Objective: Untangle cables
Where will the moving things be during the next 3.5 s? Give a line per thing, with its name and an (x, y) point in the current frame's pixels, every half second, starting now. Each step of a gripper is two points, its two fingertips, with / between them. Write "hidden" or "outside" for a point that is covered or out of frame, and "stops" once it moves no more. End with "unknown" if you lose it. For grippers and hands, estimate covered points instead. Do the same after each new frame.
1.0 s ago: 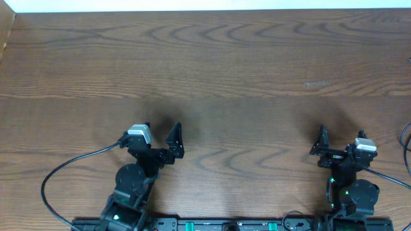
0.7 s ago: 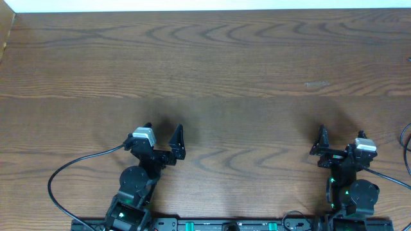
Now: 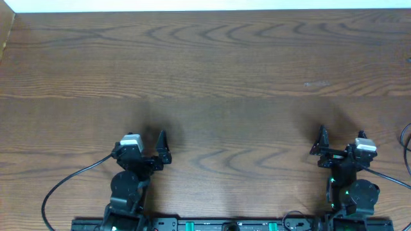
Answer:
robot's left gripper: (131, 134)/(162, 133) (123, 133)/(154, 130) stops

